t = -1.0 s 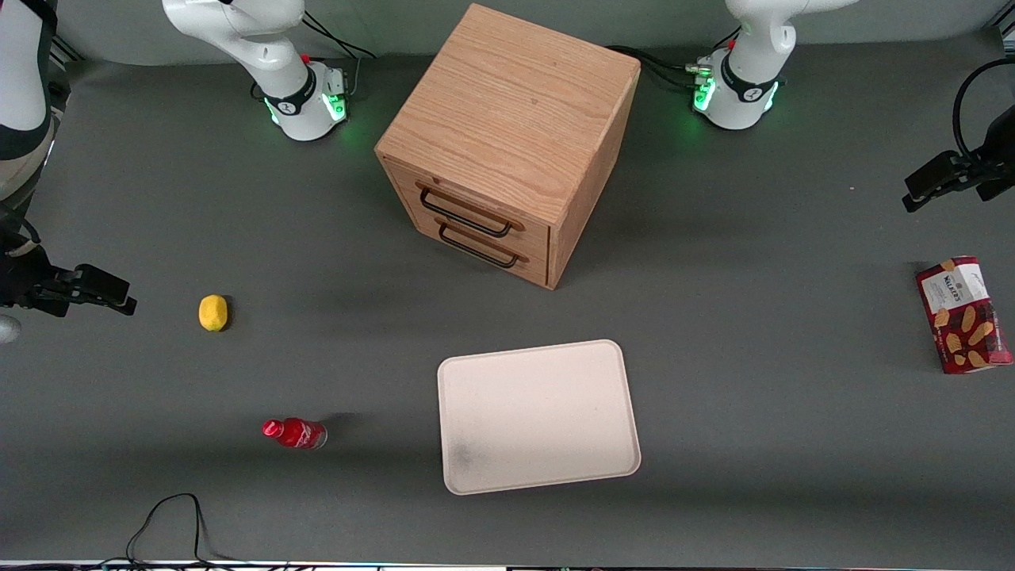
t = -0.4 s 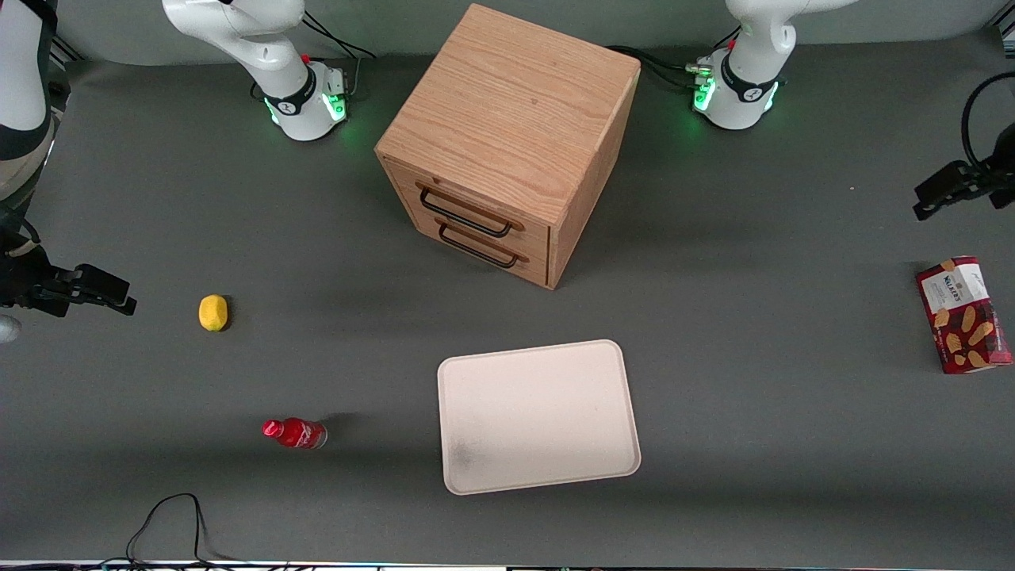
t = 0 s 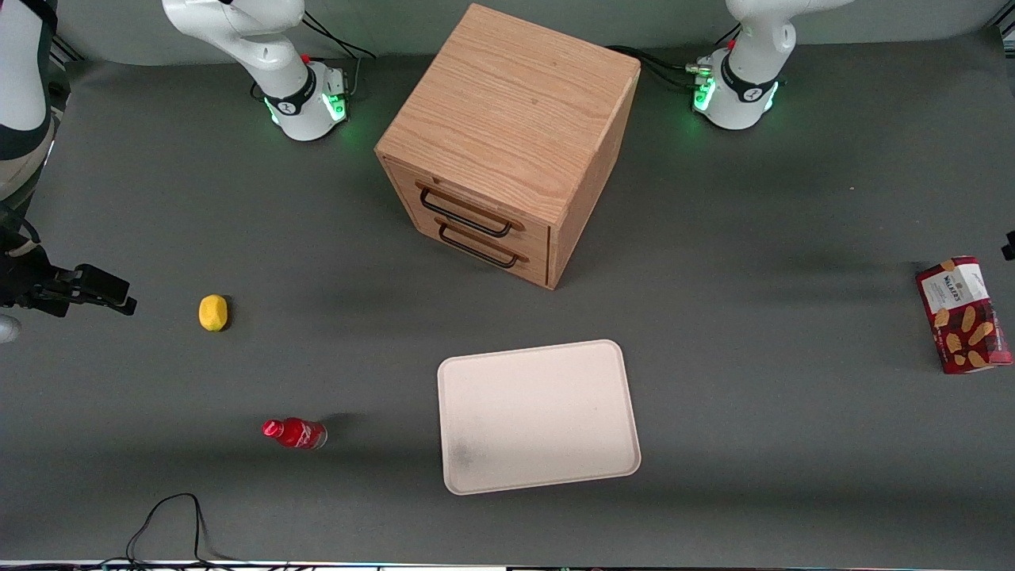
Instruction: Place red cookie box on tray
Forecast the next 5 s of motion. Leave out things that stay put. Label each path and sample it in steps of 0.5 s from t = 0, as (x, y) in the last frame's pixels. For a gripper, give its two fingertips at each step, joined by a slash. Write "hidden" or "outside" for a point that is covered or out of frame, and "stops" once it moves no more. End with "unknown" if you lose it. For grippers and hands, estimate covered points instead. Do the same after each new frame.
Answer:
red cookie box: (963, 316) (963, 316) (968, 319) (974, 323) (967, 322) (950, 316) (762, 350) (653, 379) (617, 392) stops
gripper: (1006, 252)/outside (982, 287)/outside (949, 304)/(996, 306) (964, 308)/(973, 308) (984, 322)/(987, 322) (957, 301)/(960, 301) (741, 344)/(744, 344) (645, 371)/(648, 370) (611, 383)/(614, 383) (610, 390)/(620, 389) (601, 405)/(647, 400)

